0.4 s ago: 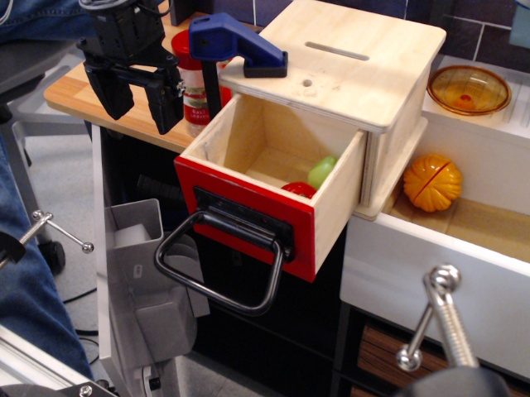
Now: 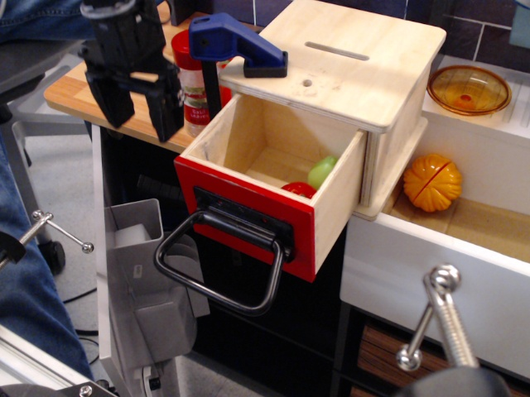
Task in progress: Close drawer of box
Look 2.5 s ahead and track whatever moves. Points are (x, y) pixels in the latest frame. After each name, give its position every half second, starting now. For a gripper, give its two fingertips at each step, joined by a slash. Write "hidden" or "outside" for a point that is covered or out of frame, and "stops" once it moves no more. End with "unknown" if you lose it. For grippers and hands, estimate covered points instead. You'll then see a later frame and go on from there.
wooden drawer with red front: (268, 189) (268, 189) (268, 189) (268, 189) (283, 175) (298, 153)
black robot gripper: (122, 123)/(167, 138) (64, 139)/(107, 152) (94, 183)/(145, 198) (148, 206)/(207, 219) (185, 213)/(243, 227) (205, 156)/(264, 167)

